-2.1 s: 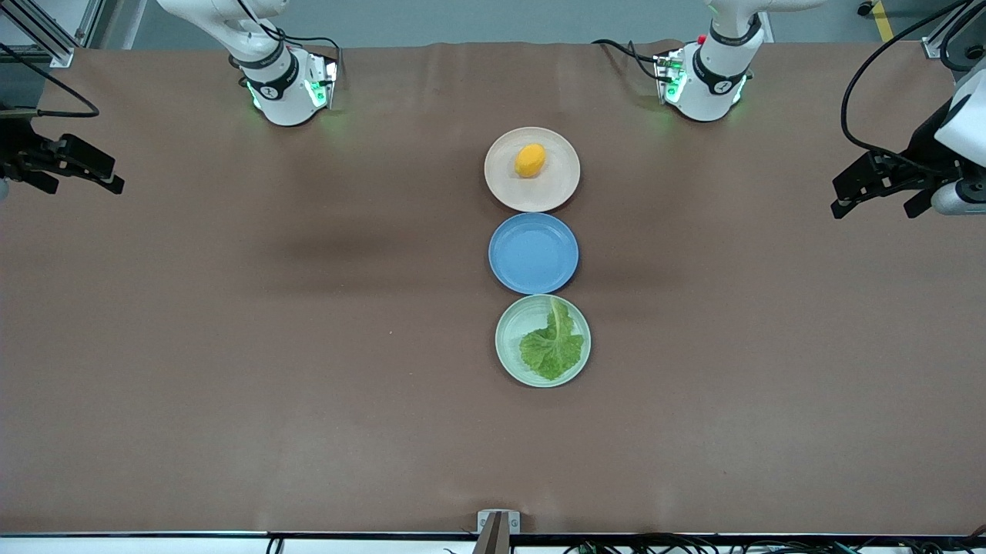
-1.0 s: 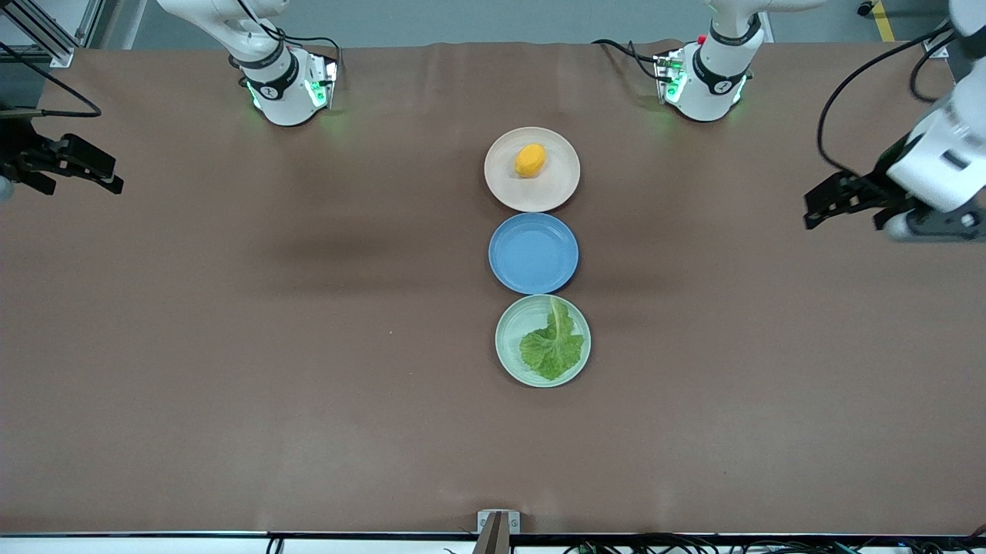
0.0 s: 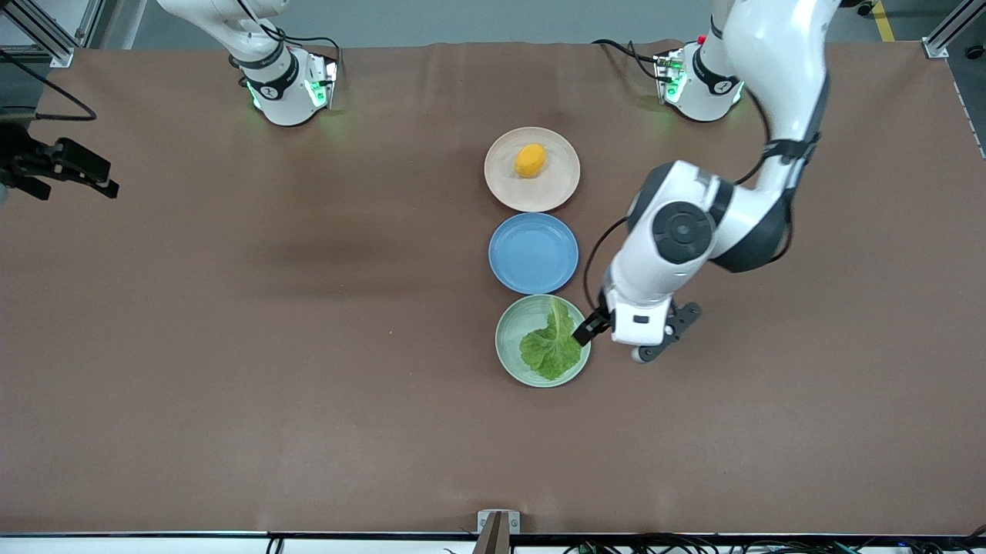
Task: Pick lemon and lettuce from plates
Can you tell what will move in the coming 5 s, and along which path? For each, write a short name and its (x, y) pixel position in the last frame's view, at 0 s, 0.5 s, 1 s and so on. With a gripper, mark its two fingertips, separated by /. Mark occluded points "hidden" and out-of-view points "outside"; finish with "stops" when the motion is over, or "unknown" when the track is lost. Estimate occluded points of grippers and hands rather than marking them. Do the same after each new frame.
yellow lemon: (530, 160) (530, 160) (530, 160) (530, 160) (530, 160) (530, 160) (529, 161) (525, 165) (506, 178) (432, 220) (333, 271)
green lettuce leaf: (552, 342) (552, 342) (552, 342) (552, 342) (552, 342) (552, 342) (564, 340) (619, 327) (689, 305) (705, 288) (707, 286)
robot's left gripper: (585, 337)/(619, 307) (541, 355)/(559, 318) (533, 362)/(545, 324) (530, 356)/(541, 322) (531, 351)/(537, 332) (534, 344)/(535, 340) (539, 339)/(540, 337) (604, 335)/(604, 333) (675, 304)/(676, 302) (693, 288)/(693, 286) (693, 285)/(694, 282)
robot's right gripper: (51, 194)/(114, 193) (96, 235)/(154, 233) (239, 201)/(290, 214) (407, 155)/(453, 170) (478, 153)/(515, 170) (501, 151)/(534, 170) (514, 151)/(544, 169) (518, 158)/(540, 172) (501, 170)/(523, 183) (417, 222)/(444, 231) (313, 276)/(341, 279)

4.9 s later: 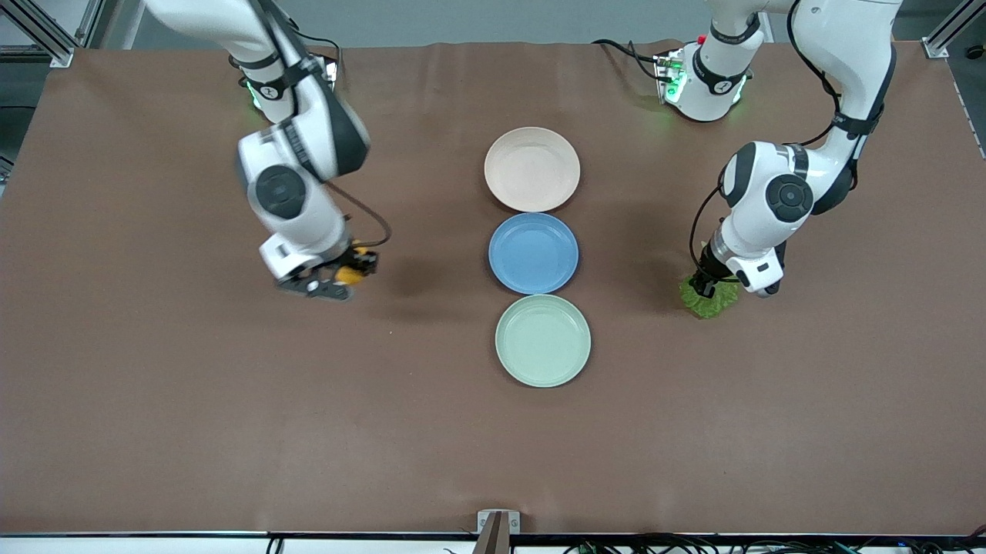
yellow lemon: (351, 268) (279, 282) stops
robot's left gripper: (694, 285)/(695, 283) (695, 299)/(700, 280) (696, 312)/(718, 284) (713, 302)/(755, 296) (754, 255)/(805, 254) (826, 201)/(887, 202) (859, 200)/(926, 202) (863, 212)/(933, 215) stops
robot's right gripper: (337, 266)/(365, 271) (267, 286)/(294, 286) (253, 291)/(278, 289) (262, 293)/(287, 290) (264, 293)/(289, 290) (267, 293)/(292, 291) (257, 296)/(296, 292) (202, 292)/(247, 287) (151, 258)/(202, 255) (68, 235)/(128, 235) (62, 240)/(123, 239)

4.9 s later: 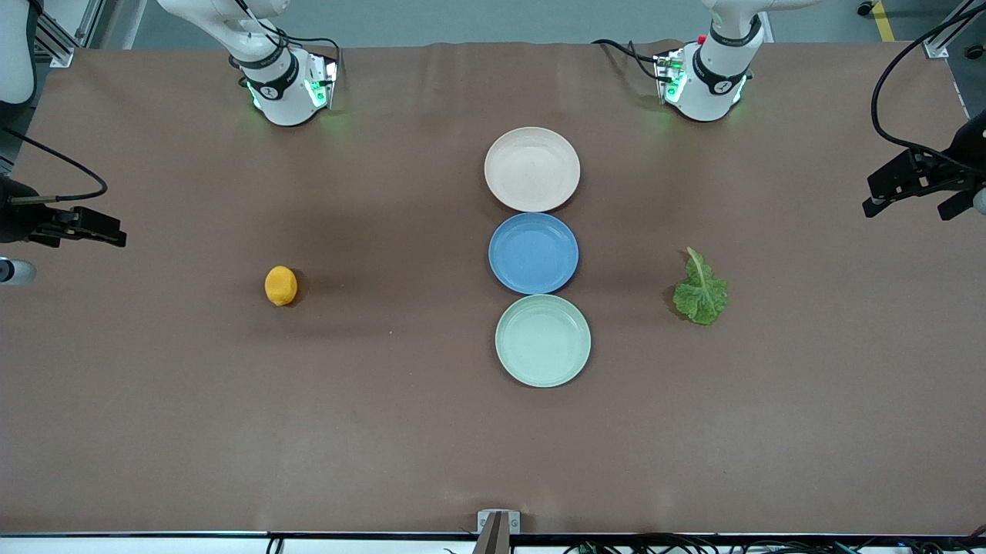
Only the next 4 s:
robot's right gripper: (61, 241)/(122, 240) (61, 232)/(121, 232) (55, 201)/(115, 202) (55, 177)/(116, 177) (56, 183)/(119, 182) (52, 188)/(115, 186) (54, 190)/(117, 189) stops

